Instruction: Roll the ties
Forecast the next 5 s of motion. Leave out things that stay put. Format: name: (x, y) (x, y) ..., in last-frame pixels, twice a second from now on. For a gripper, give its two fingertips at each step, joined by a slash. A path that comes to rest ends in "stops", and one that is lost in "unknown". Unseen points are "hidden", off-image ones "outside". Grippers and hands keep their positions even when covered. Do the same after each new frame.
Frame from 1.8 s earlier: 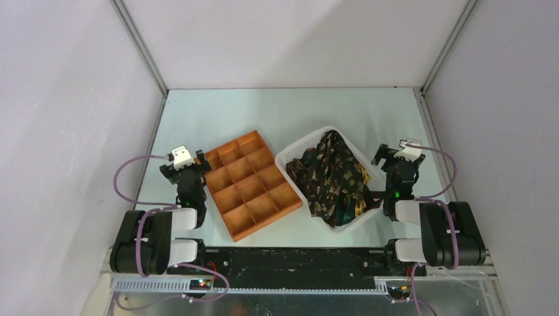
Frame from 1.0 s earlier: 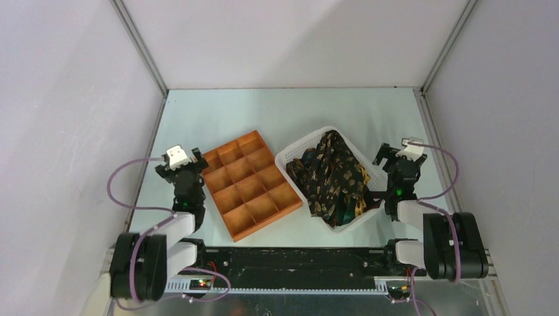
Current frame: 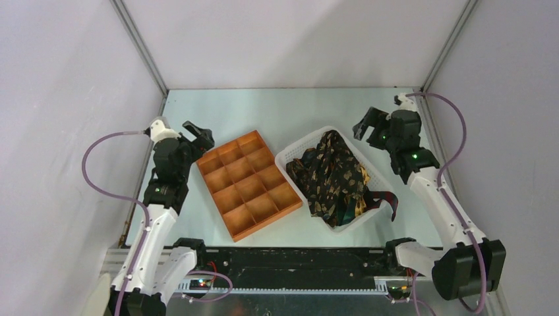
wooden compartment tray: (249, 185) (249, 185) (249, 185) (249, 185) (249, 185) (247, 183) (240, 155) (232, 136) (227, 123) (218, 109) (210, 102)
robot's left gripper: (190, 144)/(209, 131) (200, 150)/(218, 137) (219, 175)/(235, 166) (222, 182)/(233, 176) (223, 175)/(230, 171) (229, 173)/(229, 173) (224, 146)/(224, 146) (211, 123)/(211, 123) (211, 123)/(211, 123) (204, 113)/(204, 113) (196, 112)/(196, 112)
robot's right gripper: (355, 127)/(377, 135) (326, 136)/(341, 139) (322, 138)/(335, 140) (328, 133)/(342, 135) (330, 134)/(344, 135) (332, 134)/(346, 136) (333, 134)/(347, 135) stops

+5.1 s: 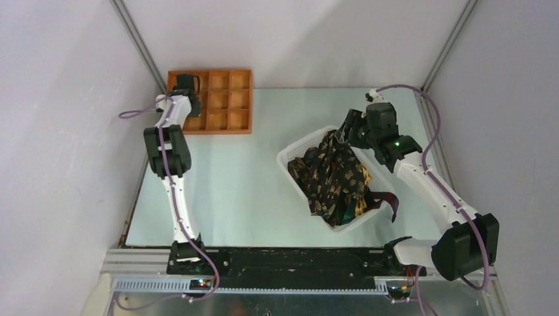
dark floral tie: (334, 175) (334, 175) (334, 175) (334, 175) (334, 175) (334, 175) (333, 167) (321, 154) (303, 146) (296, 145) (293, 142)
robot's left gripper: (196, 112)/(196, 112) (198, 117)/(198, 113) (198, 116)/(198, 101) (193, 104)/(196, 86) (212, 115)/(226, 98) (218, 127)/(235, 113) (239, 145)/(258, 137) (252, 126)/(265, 127) (273, 137)/(283, 144) (284, 142)/(294, 148) (297, 130)/(297, 130)
robot's right gripper: (337, 134)/(350, 137) (337, 134)/(350, 137) (338, 133)/(352, 137) (337, 133)/(354, 135) (328, 137)/(340, 139) (325, 140)/(332, 141) (325, 132)/(325, 132) (305, 116)/(305, 116) (283, 121)/(283, 121) (279, 123)/(279, 123) (287, 117)/(287, 116)

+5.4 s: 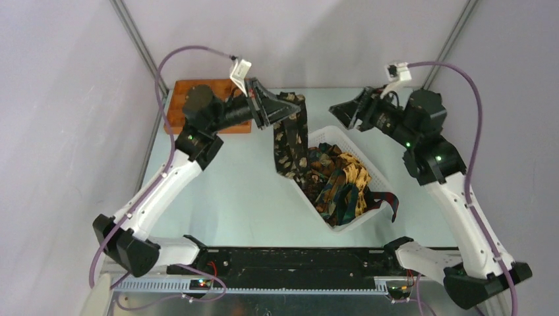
white plastic basket: (335, 179) (335, 179) (335, 179) (335, 179) (334, 178) (318, 174) (260, 173) (212, 178) (194, 178) stops
dark floral tie: (291, 138) (296, 122) (259, 115) (229, 127) (213, 126) (205, 112) (190, 88) (176, 78) stops
pile of patterned ties: (336, 185) (336, 185) (336, 185) (336, 185) (336, 184) (320, 181) (261, 177) (214, 180) (198, 180) stops
robot's left gripper: (300, 107)/(300, 107) (308, 101)/(308, 101) (266, 89)/(266, 89) (213, 91)/(213, 91) (220, 95)/(220, 95) (206, 71)/(206, 71) (174, 34)/(174, 34) (157, 22)/(157, 22) (154, 30)/(154, 30) (149, 29)/(149, 29) (155, 30)/(155, 30)
robot's right gripper: (331, 107)/(343, 105) (355, 119)/(371, 122) (338, 141)/(352, 142) (296, 180)/(310, 172) (298, 196)/(309, 189) (291, 192)/(295, 189) (236, 207)/(238, 203) (199, 214)/(200, 210) (180, 225)/(181, 208) (210, 168)/(220, 153) (247, 153)/(251, 151)

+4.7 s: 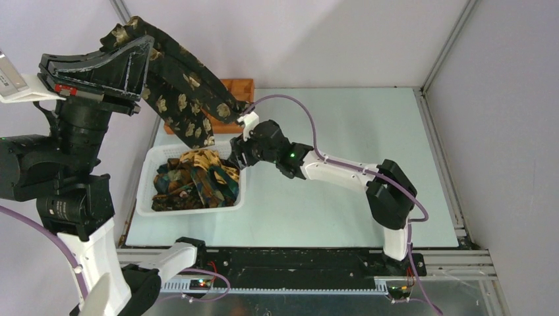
white plastic basket: (192, 179) (187, 180) (173, 183) (168, 183) stops
dark floral tie: (172, 81) (175, 82) (177, 83) (188, 87) (262, 84) (303, 152) (288, 185) (287, 187) (286, 186) (295, 185) (316, 181)
pile of patterned ties: (196, 182) (191, 182) (178, 185) (172, 186) stops
robot's left gripper: (151, 30)/(151, 30) (157, 30)/(157, 30) (159, 31)/(159, 31) (171, 26)/(171, 26) (287, 44)/(287, 44) (304, 144)/(304, 144) (277, 190)/(278, 191) (265, 199)/(267, 200) (264, 197)/(267, 198) (261, 194)/(266, 196) (264, 167)/(285, 173)
robot's right gripper: (231, 157)/(242, 149) (254, 160)/(255, 160) (232, 183)/(232, 183) (276, 171)/(278, 170) (345, 140)/(354, 141) (368, 142)/(381, 147) (351, 153)/(368, 158) (304, 163)/(317, 163) (298, 164)/(311, 164) (306, 164)/(306, 164) (375, 156)/(375, 156)

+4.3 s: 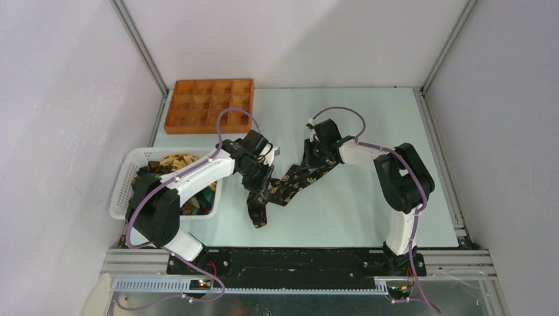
dark floral tie: (286, 186) (307, 183) (327, 180) (342, 177) (342, 177) (350, 176) (360, 169) (365, 164) (365, 163) (364, 161) (363, 150)
robot's left gripper: (263, 196)/(266, 197) (261, 175)/(281, 181) (257, 176)/(279, 181) (251, 190)/(272, 191) (253, 205)/(272, 204) (259, 193)/(275, 194) (254, 171)/(267, 171) (249, 167)/(266, 168) (243, 162)/(260, 162) (254, 160)/(254, 160) (261, 105)/(261, 105)
robot's right gripper: (301, 167)/(303, 167) (349, 152)/(349, 152) (392, 162)/(392, 162) (411, 162)/(411, 162) (409, 163)/(409, 163) (423, 159)/(423, 159) (448, 160)/(448, 160) (456, 164)/(456, 164) (456, 165)/(456, 165) (455, 163)/(455, 163) (451, 159)/(451, 159)

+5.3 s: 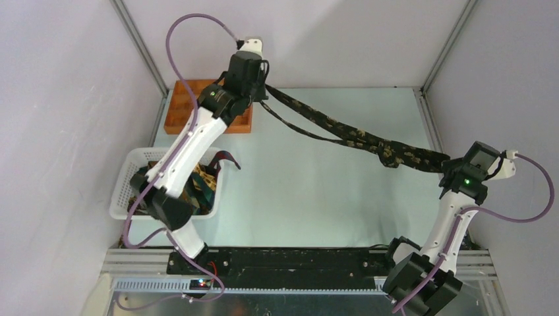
dark floral tie: (362, 140) (358, 132) (353, 125) (342, 120) (332, 118) stops
robot's left gripper: (259, 88)/(259, 88) (260, 110)/(260, 110) (260, 84)/(260, 84) (254, 81)/(254, 81) (247, 90)/(263, 90) (250, 113)/(262, 109) (270, 126)/(284, 115) (266, 129)/(278, 115) (275, 130)/(282, 119) (281, 126)/(281, 126) (280, 126)/(280, 126)
robot's right gripper: (450, 167)/(450, 167) (437, 179)/(437, 179) (419, 158)/(419, 158) (412, 115)/(418, 124) (392, 117)/(403, 128) (366, 109)/(377, 115) (369, 114)/(380, 121) (376, 112)/(387, 120) (377, 113)/(387, 122) (380, 110)/(391, 121) (383, 116)/(396, 125)

